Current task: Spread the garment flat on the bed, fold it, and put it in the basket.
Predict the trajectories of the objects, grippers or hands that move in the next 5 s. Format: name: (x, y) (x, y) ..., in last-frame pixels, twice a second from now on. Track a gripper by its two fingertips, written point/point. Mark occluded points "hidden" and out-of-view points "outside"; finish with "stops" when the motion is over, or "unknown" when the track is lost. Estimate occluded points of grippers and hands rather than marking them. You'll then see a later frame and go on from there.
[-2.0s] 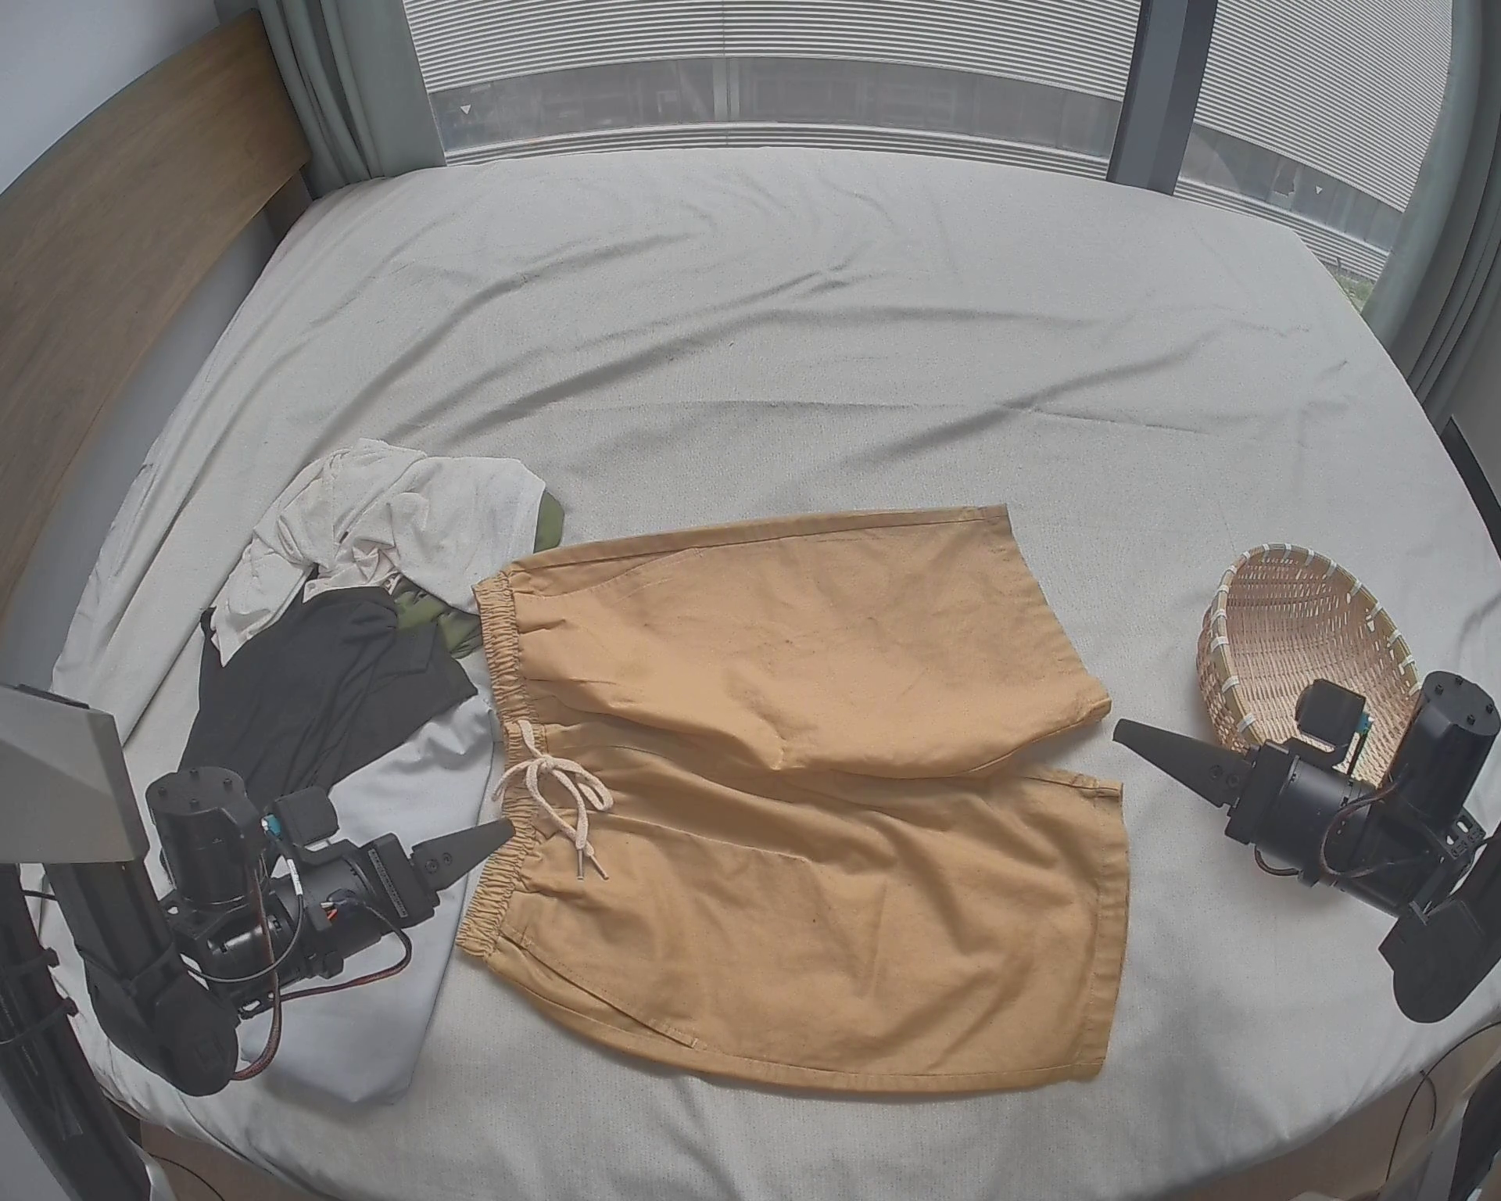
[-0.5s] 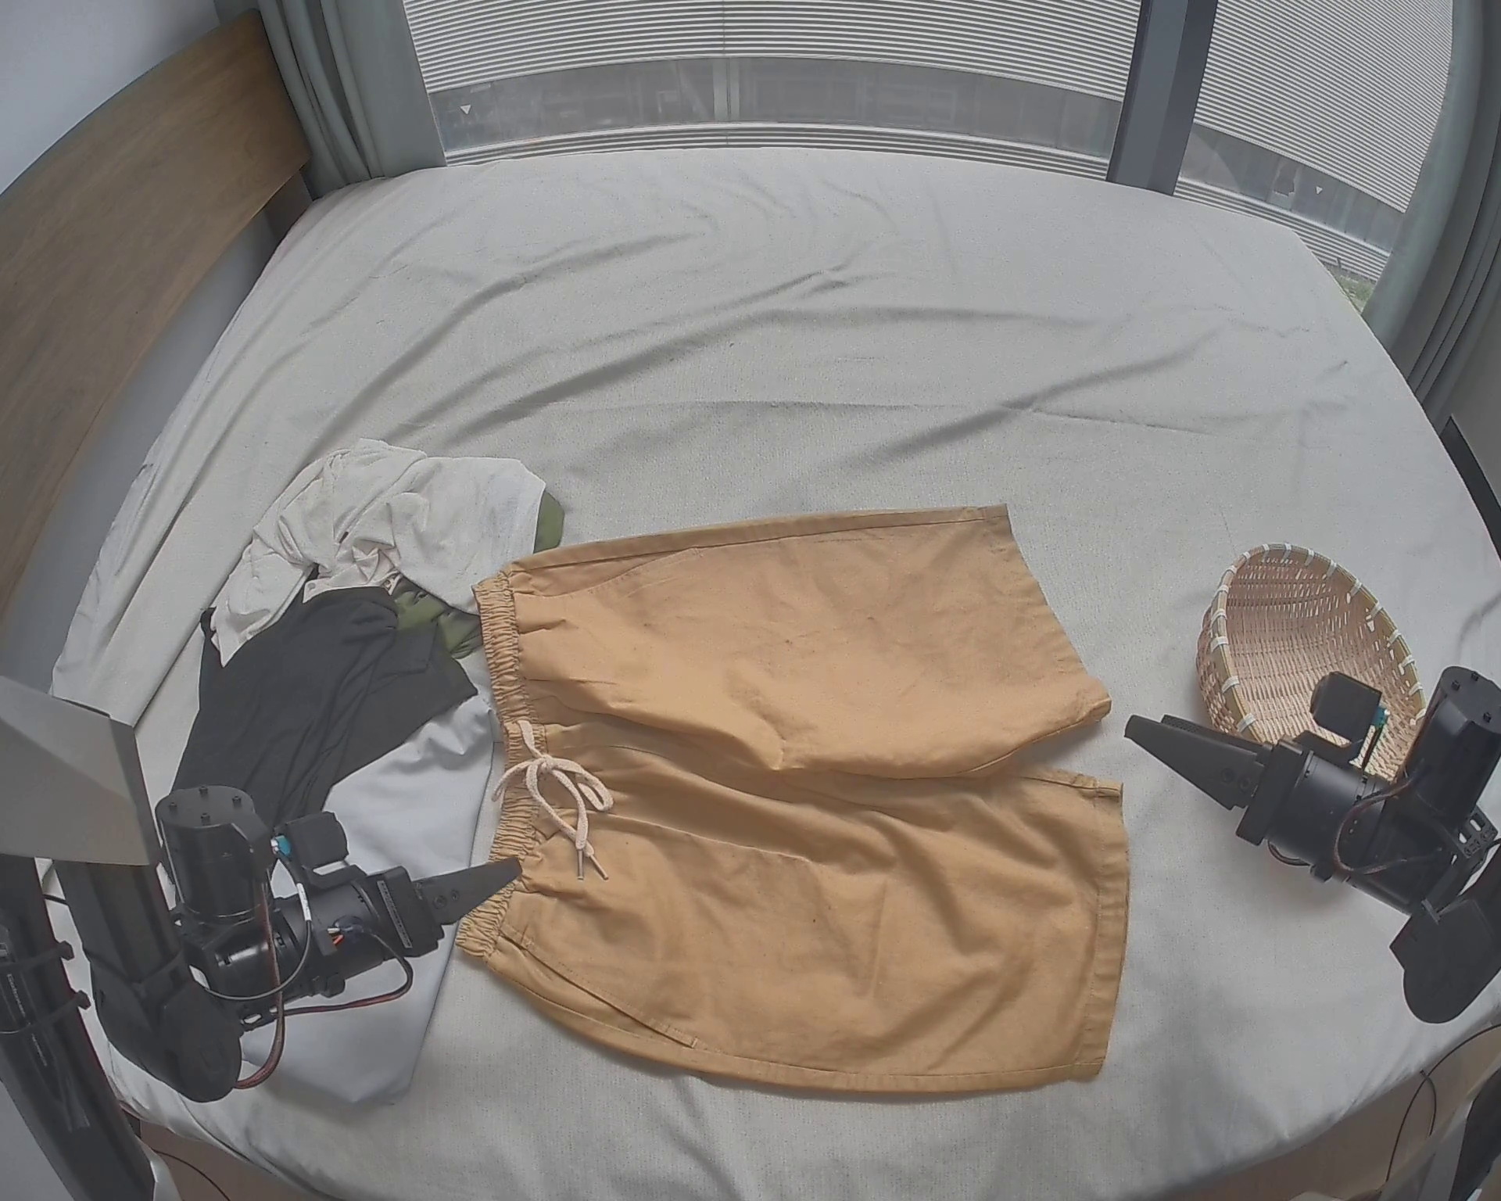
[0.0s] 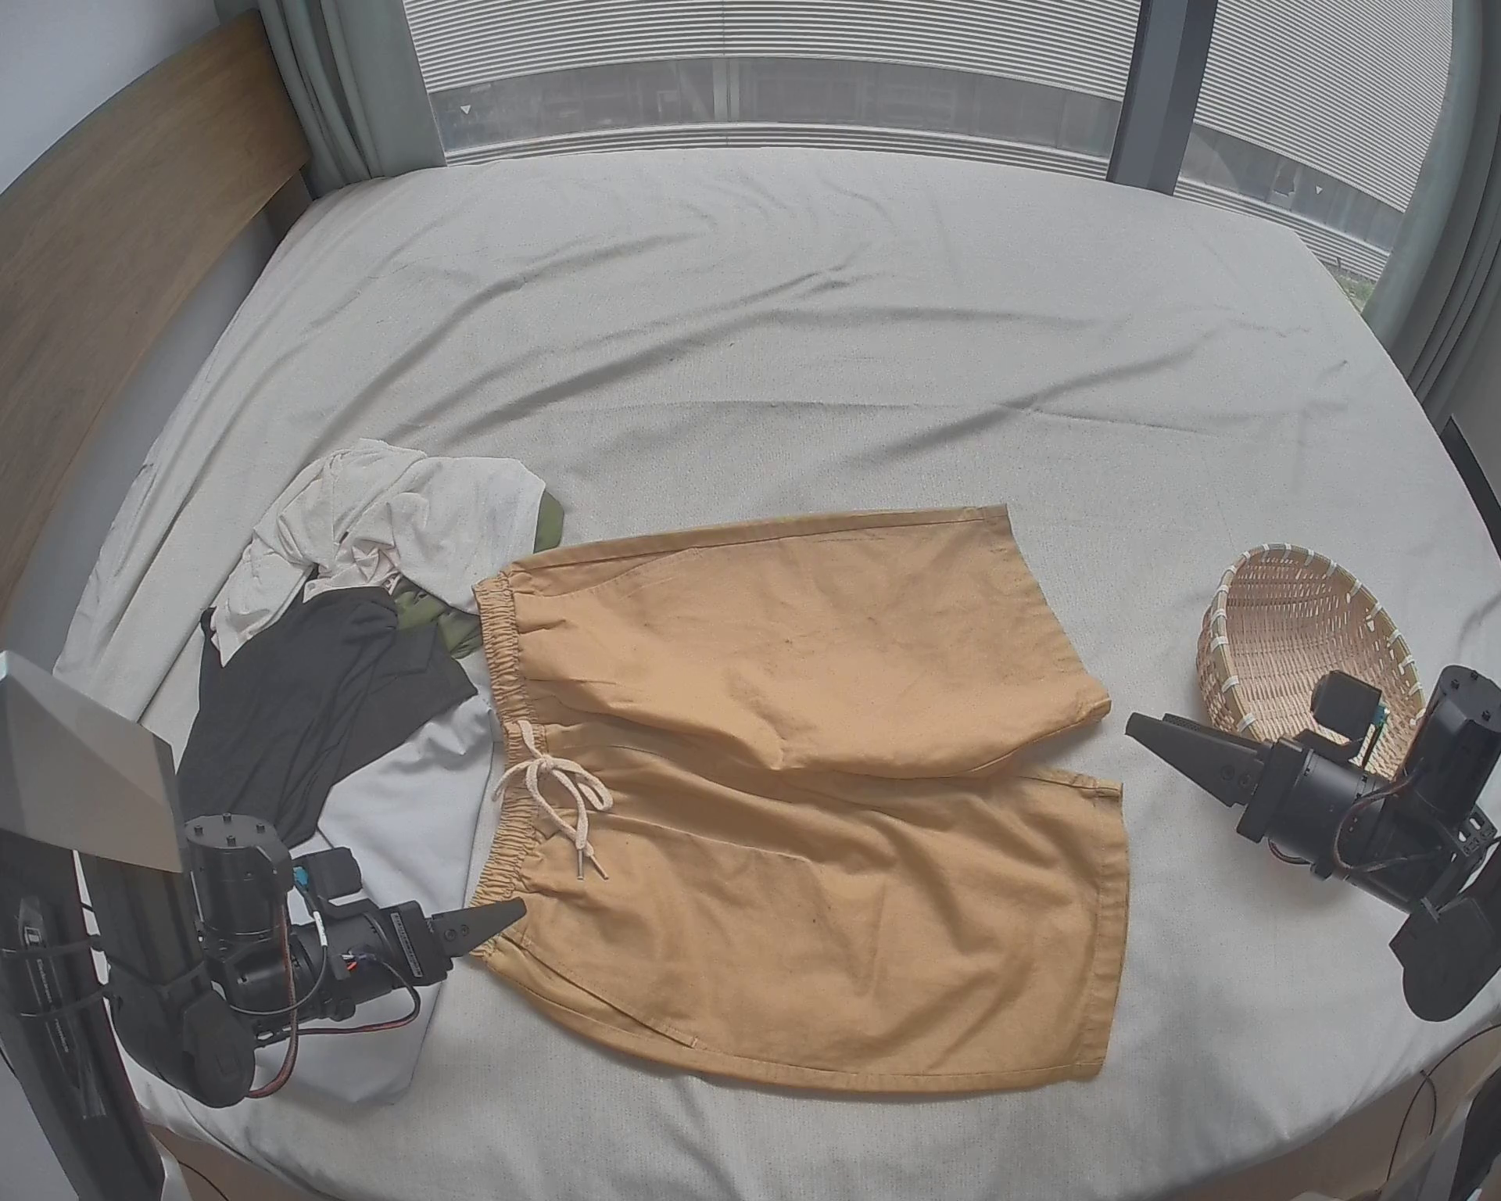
robot's left gripper: (451, 922)/(521, 910) (467, 940)/(538, 929) (490, 926)/(508, 923) (497, 915)/(502, 914) (499, 912)/(504, 911) (501, 910)/(506, 909) (502, 911)/(508, 910) (502, 909)/(508, 909) (503, 905)/(508, 904) (493, 884)/(498, 883) (467, 869)/(471, 868)
robot's right gripper: (1137, 715)/(1170, 714) (1132, 720)/(1166, 719) (1133, 721)/(1167, 720) (1127, 802)/(1171, 793) (1097, 952)/(1153, 932) (1083, 1012)/(1143, 987) (1052, 1059)/(1113, 1032) (1047, 1061)/(1094, 1040) (1073, 1045)/(1076, 1043) (1095, 967)/(1098, 965) (1117, 907)/(1120, 905)

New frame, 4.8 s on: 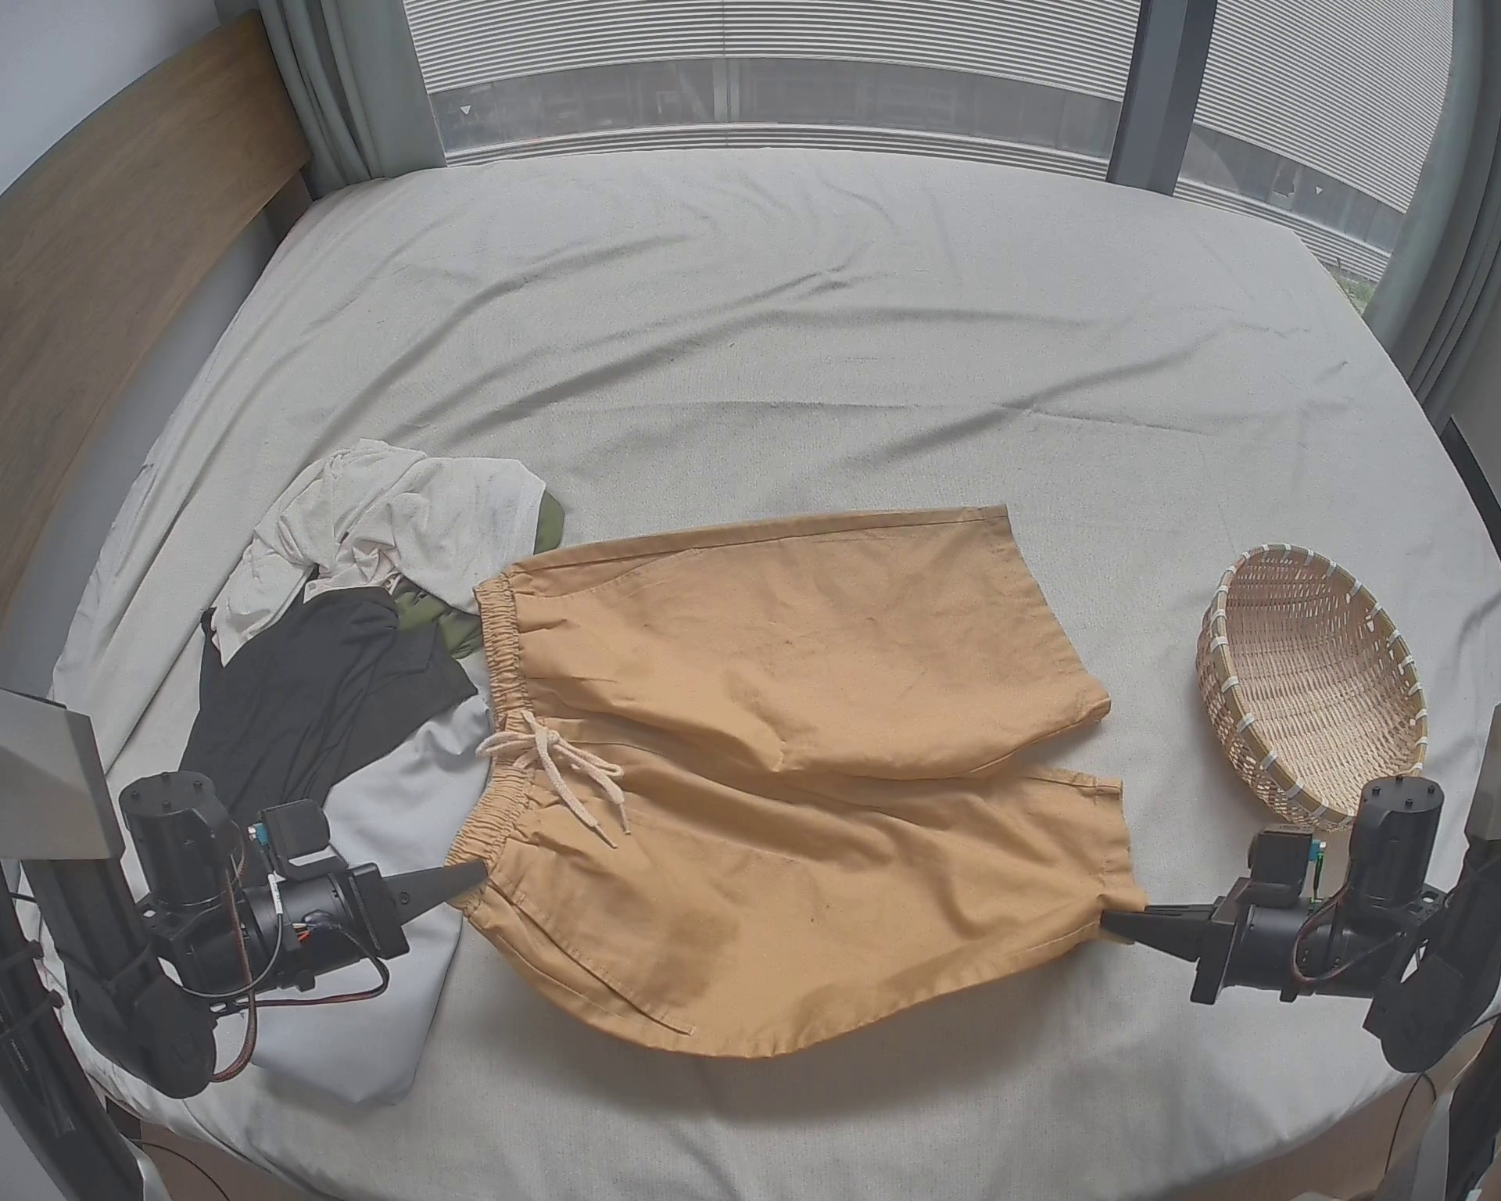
tan drawstring shorts: (795, 776) (794, 782) (801, 795) (798, 775) (794, 756) (790, 739) (791, 718) (798, 688) (809, 673) (815, 661) (812, 657)
robot's left gripper: (474, 869)/(479, 869) (467, 890)/(471, 889) (472, 930)/(476, 931) (472, 905)/(476, 906) (473, 864)/(477, 865) (480, 824)/(484, 825) (456, 777)/(459, 777) (447, 736)/(450, 734) (440, 691)/(443, 689) (447, 689)/(450, 687) (443, 663)/(446, 660)
robot's right gripper: (1109, 906)/(1112, 904) (1124, 924)/(1126, 922) (1130, 951)/(1133, 948) (1153, 888)/(1155, 886) (1162, 816)/(1164, 815) (1147, 795)/(1149, 794) (1157, 747)/(1159, 746) (1157, 669)/(1158, 669) (1147, 618)/(1148, 619) (1146, 550)/(1147, 551) (1122, 521)/(1123, 522)

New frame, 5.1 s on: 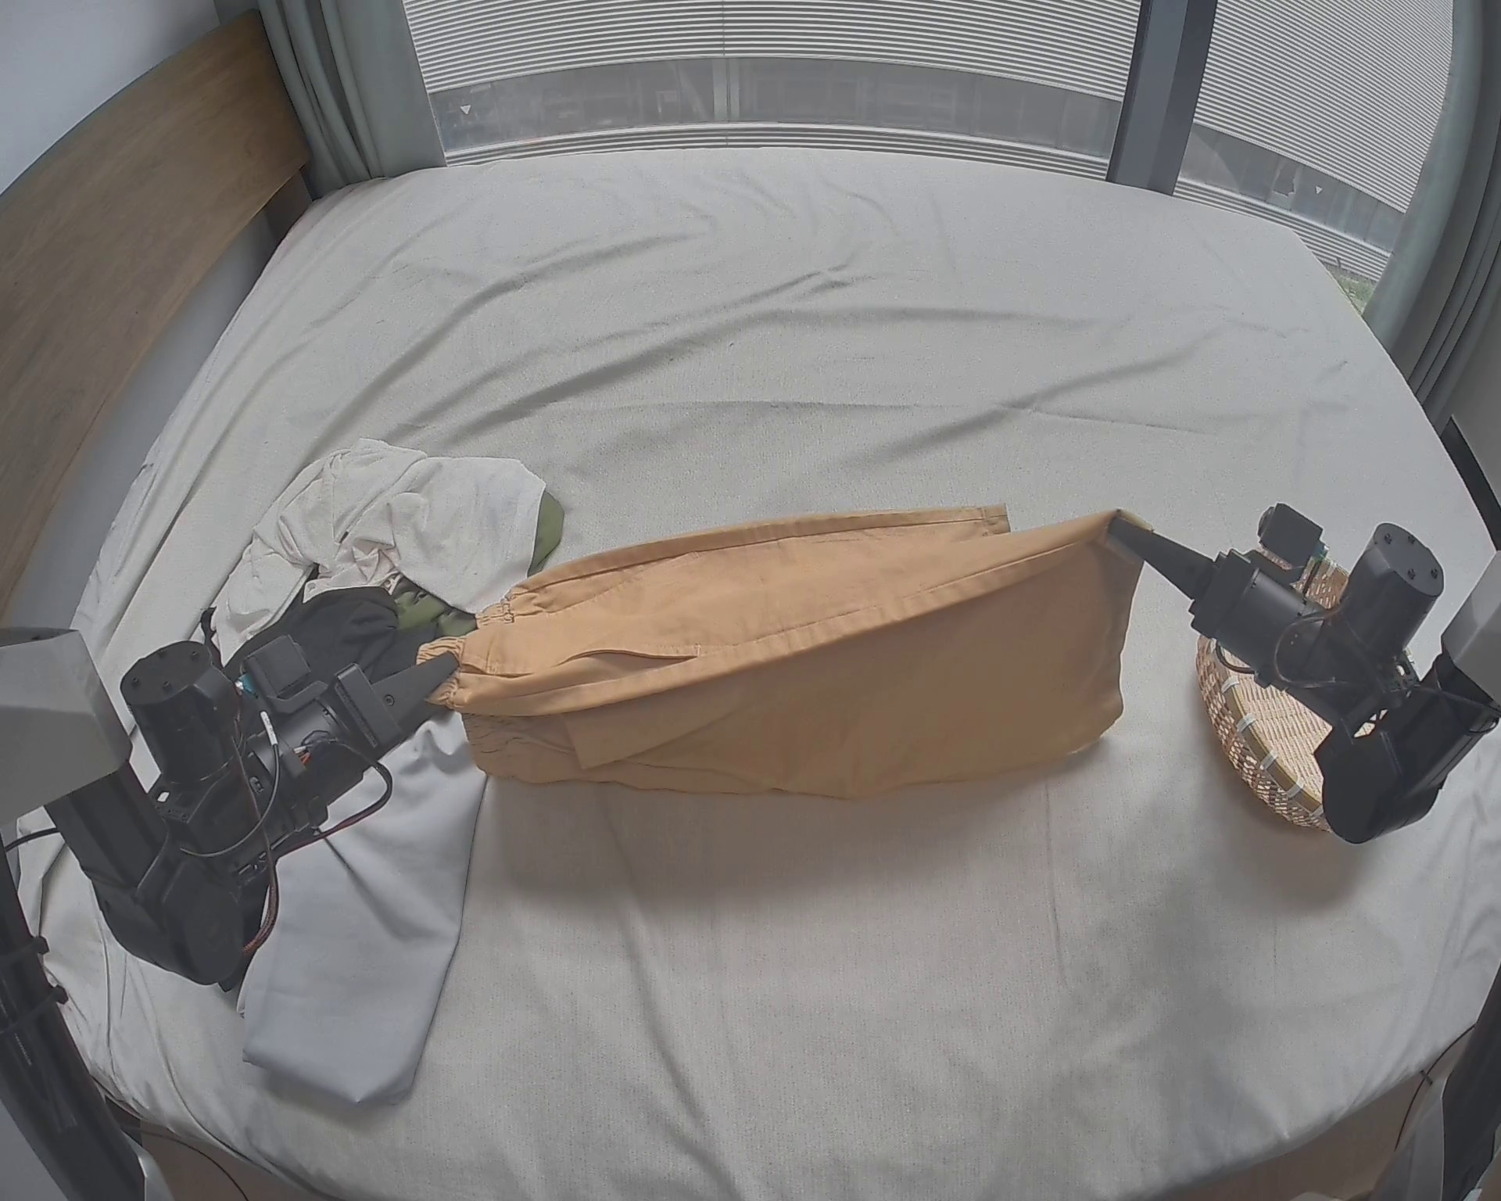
robot's left gripper: (444, 662)/(448, 658) (448, 654)/(451, 650) (445, 651)/(455, 640) (406, 630)/(446, 571) (415, 633)/(456, 574) (453, 657)/(502, 608) (466, 680)/(521, 639) stops
robot's right gripper: (1118, 514)/(1119, 514) (1101, 495)/(1102, 496) (1092, 497)/(1093, 497) (1075, 464)/(1102, 479) (1088, 483)/(1114, 500) (1111, 589)/(1145, 593) (1089, 683)/(1130, 686) (1042, 725)/(1089, 741) (1025, 744)/(1073, 763) (1011, 708)/(1058, 732) (1003, 679)/(1049, 706)

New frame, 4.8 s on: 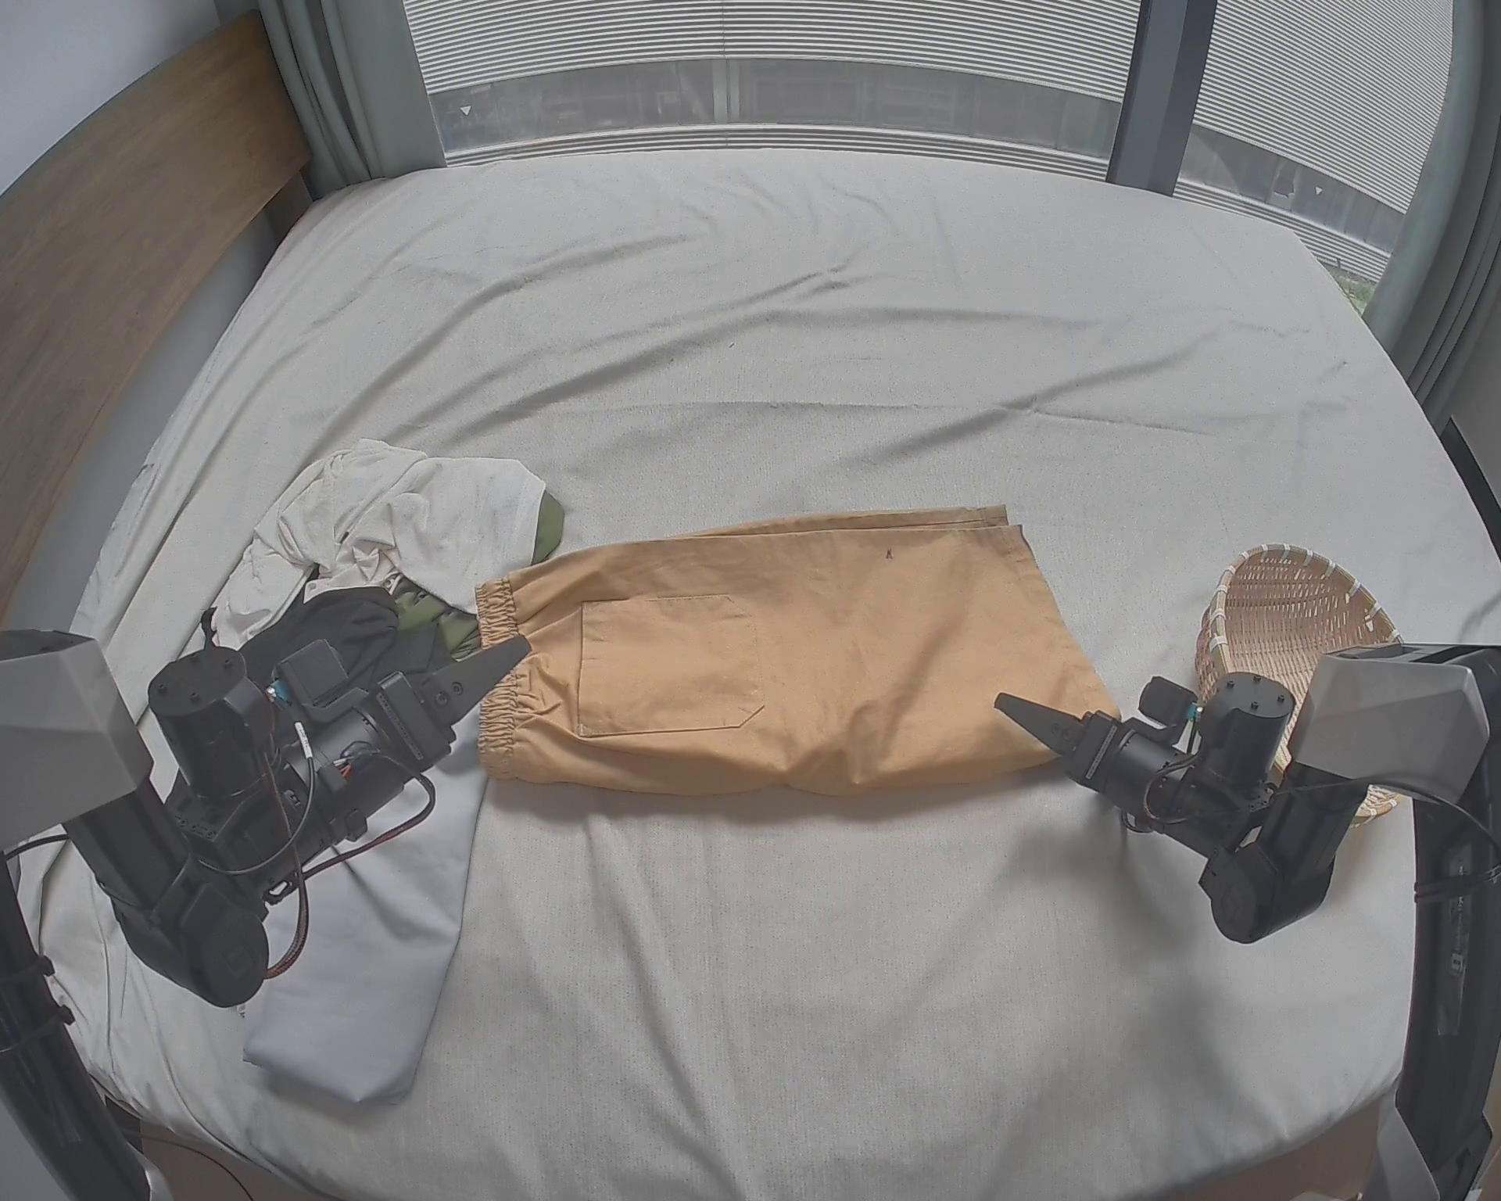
tan drawstring shorts: (800, 659) (805, 667) (811, 675) (816, 683) (844, 702) (865, 718) stops
robot's left gripper: (466, 686)/(522, 646) (466, 687)/(522, 646) (463, 686)/(519, 645) (467, 702)/(523, 662) (482, 737)/(540, 699) (507, 768)/(568, 734) (532, 774)/(597, 744) (563, 766)/(630, 738) (555, 771)/(624, 740) (577, 760)/(644, 727) (600, 753)/(612, 747)
robot's right gripper: (1005, 694)/(1052, 719) (990, 684)/(1037, 709) (1001, 724)/(1004, 726) (1051, 736)/(1054, 738) (1080, 755)/(1084, 756) (1096, 785)/(1100, 785) (1100, 779)/(1104, 779) (1084, 746)/(1143, 757) (1098, 704)/(1154, 714) stops

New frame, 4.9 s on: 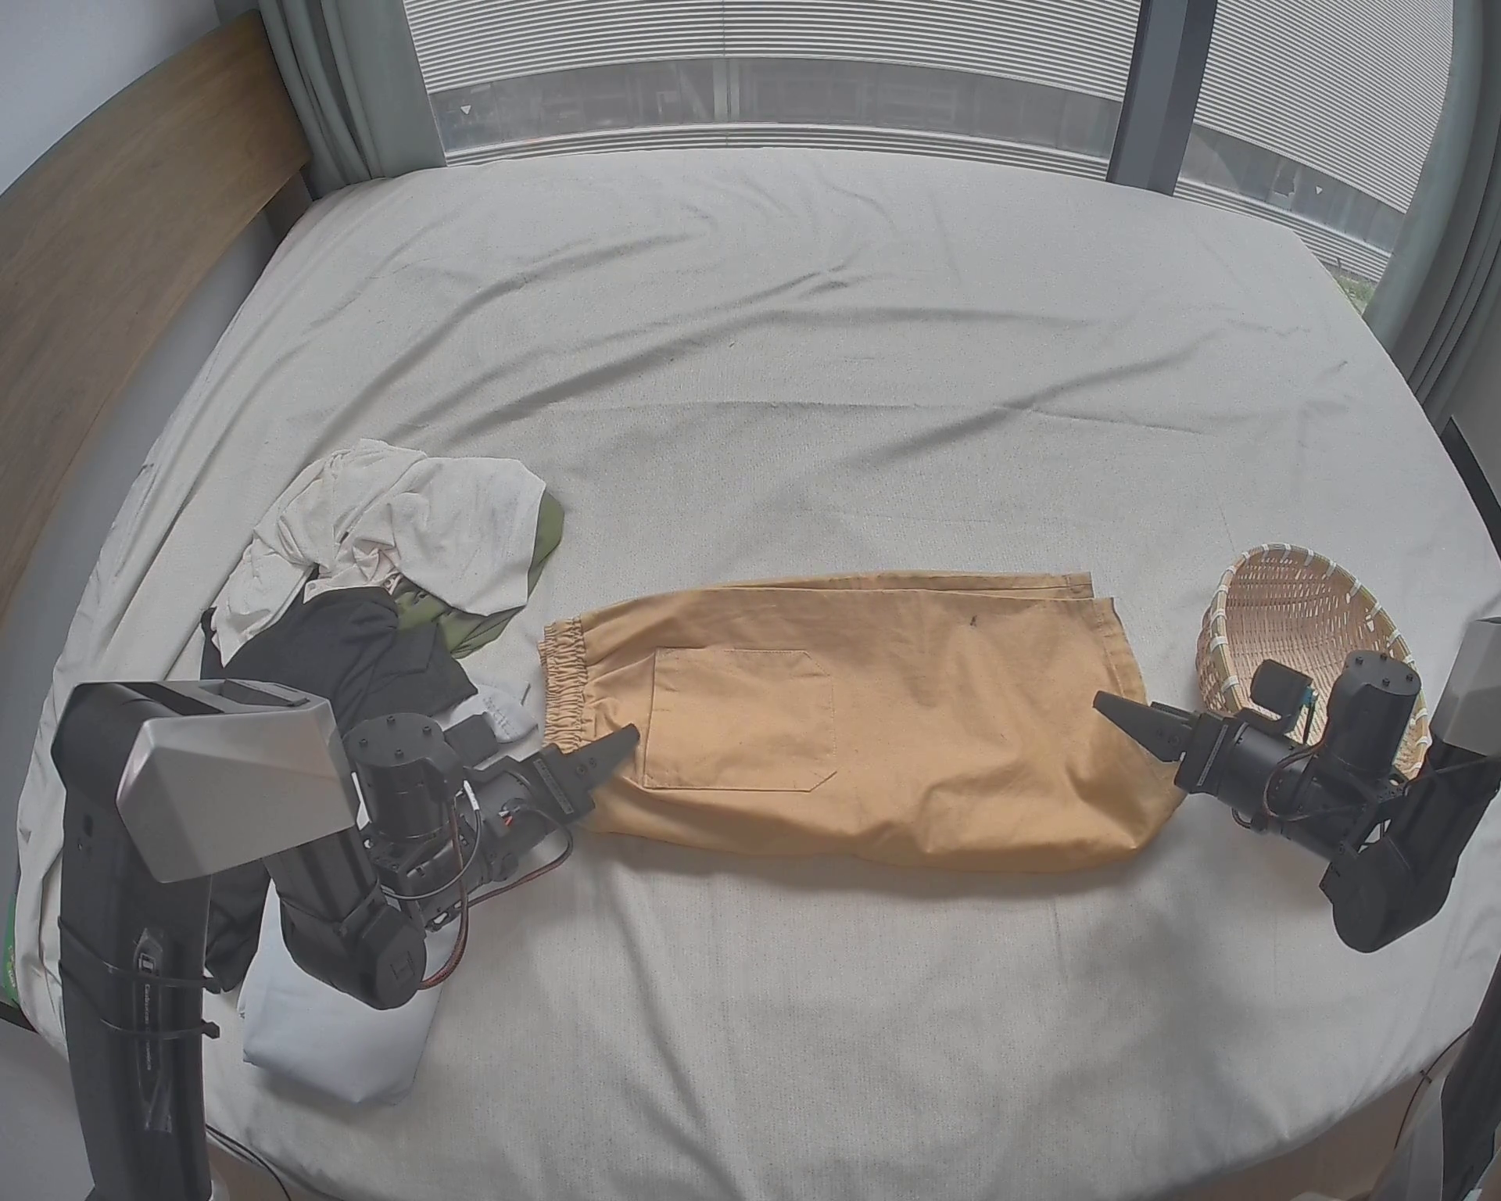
tan drawstring shorts: (865, 723) (842, 751) (819, 779) (795, 804) (770, 812) (778, 814) (791, 810) (804, 805) (838, 799) (870, 793) (889, 790)
robot's left gripper: (592, 756)/(627, 738) (578, 799)/(589, 793) (540, 854)/(552, 849) (479, 885)/(491, 881) (467, 867)/(478, 863) (521, 826)/(533, 822) (553, 818)/(565, 815) (604, 787)/(617, 785) (670, 773)/(684, 772) (756, 768)/(770, 768) (842, 771)/(856, 771)

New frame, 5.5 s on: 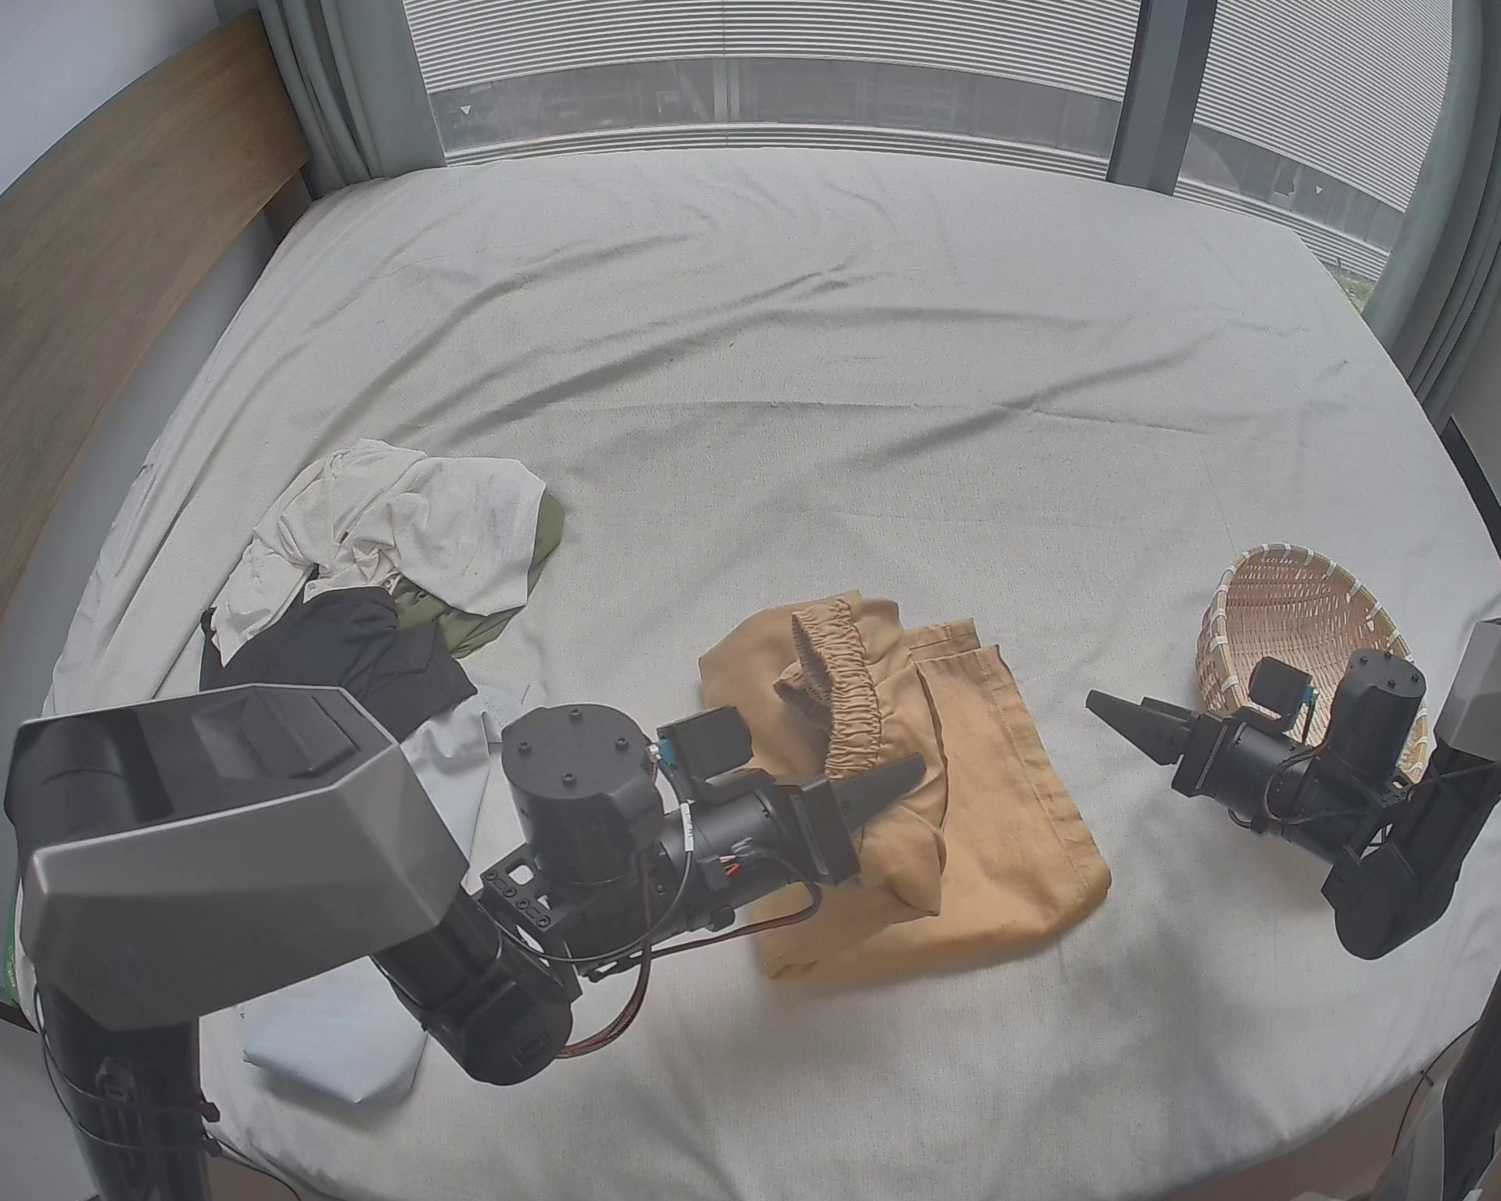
robot's left gripper: (908, 761)/(923, 761) (949, 762)/(964, 761) (957, 767)/(974, 767) (919, 766)/(1018, 760) (830, 744)/(930, 735) (628, 693)/(719, 687) (600, 715)/(687, 710) stops
robot's right gripper: (1095, 691)/(1148, 696) (1096, 686)/(1148, 691) (1095, 687)/(1148, 691) (1095, 685)/(1147, 688) (1094, 694)/(1146, 698) (1086, 759)/(1139, 761) (1061, 819)/(1119, 815) (1026, 869)/(1086, 860) (984, 880)/(1046, 868) (987, 873)/(1025, 866) (991, 839)/(1004, 836)

